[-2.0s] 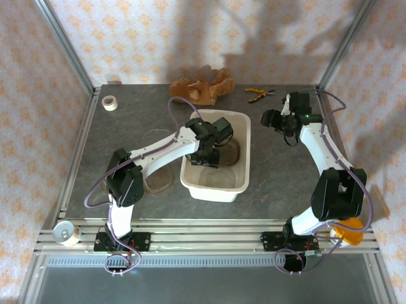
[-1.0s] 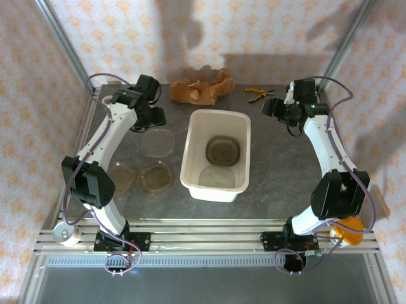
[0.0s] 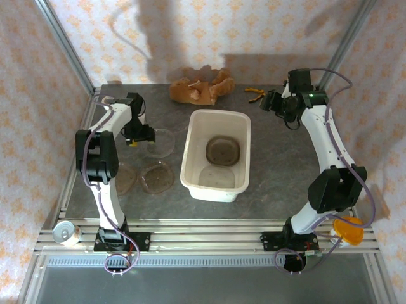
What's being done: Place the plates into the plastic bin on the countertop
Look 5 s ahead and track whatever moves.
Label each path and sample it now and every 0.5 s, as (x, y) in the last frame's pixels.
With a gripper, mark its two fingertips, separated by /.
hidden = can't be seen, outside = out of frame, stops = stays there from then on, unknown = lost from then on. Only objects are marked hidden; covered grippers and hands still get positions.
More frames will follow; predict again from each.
clear plastic plate: (157, 143) (157, 143) (158, 143) (162, 143) (164, 141) (156, 123) (185, 120) (214, 117) (220, 139) (221, 153) (221, 162)
robot's left gripper: (136, 144)/(151, 142) (138, 145)/(151, 144) (140, 145)/(151, 144) (147, 146)/(152, 145) (150, 143)/(150, 143) (142, 126)/(142, 126) (158, 103)/(158, 103) (194, 116)/(194, 116) (202, 136)/(202, 136) (204, 151)/(204, 151) (207, 160)/(207, 160)
robot's right gripper: (265, 106)/(279, 113) (264, 109)/(279, 115) (263, 111)/(278, 118) (261, 114)/(275, 120) (259, 110)/(274, 117) (257, 102)/(272, 109) (257, 103)/(271, 109) (258, 108)/(272, 114) (265, 105)/(280, 112) (266, 109)/(280, 116) (266, 111)/(280, 118)

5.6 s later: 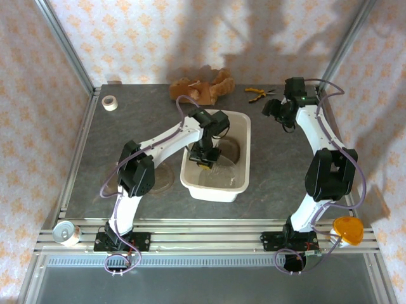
robot's left gripper: (207, 169)/(207, 169) (206, 174)/(206, 174) (202, 174)/(206, 175) (200, 171)/(208, 173) (200, 150)/(209, 152) (168, 127)/(178, 124) (144, 160)/(157, 152) (137, 182)/(149, 172) (136, 187)/(148, 177) (140, 190)/(151, 181) (143, 189)/(150, 183)
robot's right gripper: (267, 113)/(281, 120) (268, 113)/(282, 120) (268, 113)/(282, 120) (268, 112)/(283, 119) (269, 107)/(283, 114) (269, 102)/(284, 109) (268, 101)/(282, 109) (265, 101)/(279, 108) stops

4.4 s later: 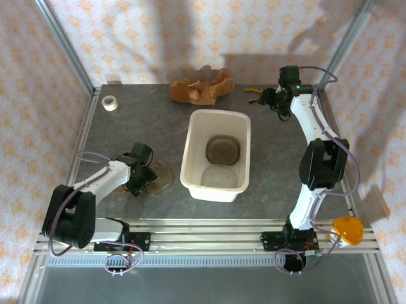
translucent brown plate: (157, 177) (159, 175) (161, 171) (161, 165) (155, 151) (158, 122) (189, 107) (217, 127) (222, 147) (221, 162) (221, 171)
robot's left gripper: (139, 190)/(151, 180) (142, 189)/(151, 182) (148, 184)/(151, 181) (149, 174)/(149, 174) (142, 163)/(143, 163) (141, 130)/(141, 130) (177, 111)/(177, 111) (200, 128)/(200, 128) (206, 146)/(206, 146) (203, 161)/(203, 161) (206, 168)/(206, 168)
robot's right gripper: (262, 102)/(276, 109) (262, 101)/(277, 108) (261, 101)/(276, 108) (260, 100)/(275, 106) (259, 92)/(273, 99) (258, 92)/(273, 98) (260, 99)/(275, 106) (269, 103)/(284, 110) (270, 107)/(285, 115) stops

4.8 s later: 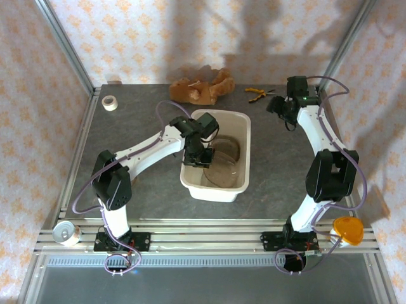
translucent brown plate: (221, 169) (221, 173) (221, 176) (221, 177) stops
robot's left gripper: (205, 167)/(205, 167) (208, 168)/(208, 168) (208, 170)/(208, 170) (206, 171)/(208, 171) (199, 171)/(207, 173) (199, 162)/(208, 164) (183, 133)/(193, 132) (140, 143)/(150, 135) (113, 183)/(122, 168) (119, 197)/(127, 178) (123, 199)/(131, 178)
robot's right gripper: (272, 109)/(287, 116) (273, 111)/(287, 118) (273, 111)/(288, 118) (274, 111)/(288, 118) (274, 111)/(288, 118) (274, 111)/(288, 118) (273, 108)/(287, 116) (267, 113)/(281, 119) (259, 115)/(274, 121) (258, 118)/(273, 123) (258, 119)/(273, 124)

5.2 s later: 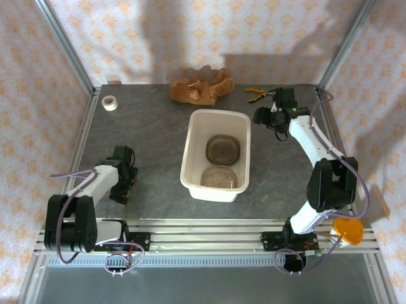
translucent brown plate: (119, 178) (123, 173) (134, 161) (141, 156) (141, 155) (139, 155) (138, 155) (138, 155) (139, 154) (139, 153) (139, 149)
robot's left gripper: (123, 198)/(130, 178) (126, 191)/(135, 175) (133, 179)/(145, 167) (139, 171)/(152, 157) (145, 173)/(153, 156) (139, 175)/(147, 158) (129, 177)/(138, 160) (126, 175)/(136, 160) (127, 174)/(133, 165) (130, 167)/(133, 164) (130, 160)/(131, 160)

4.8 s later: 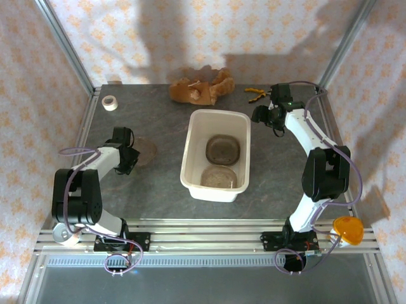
translucent brown plate: (140, 151) (139, 144) (152, 111) (190, 108) (211, 131) (217, 151) (219, 166) (219, 175) (219, 178) stops
robot's left gripper: (131, 164)/(132, 163) (130, 156)/(130, 156) (137, 126)/(137, 126) (173, 109)/(173, 109) (192, 130)/(192, 130) (201, 150)/(201, 150) (205, 162)/(205, 162) (204, 172)/(204, 172) (205, 176)/(205, 176) (202, 177)/(205, 178) (197, 175)/(207, 177)
robot's right gripper: (257, 118)/(272, 123) (257, 119)/(272, 124) (258, 118)/(273, 124) (261, 119)/(277, 124) (263, 120)/(278, 126) (264, 122)/(280, 128) (265, 124)/(280, 132) (266, 126)/(281, 134) (268, 127)/(283, 135) stops

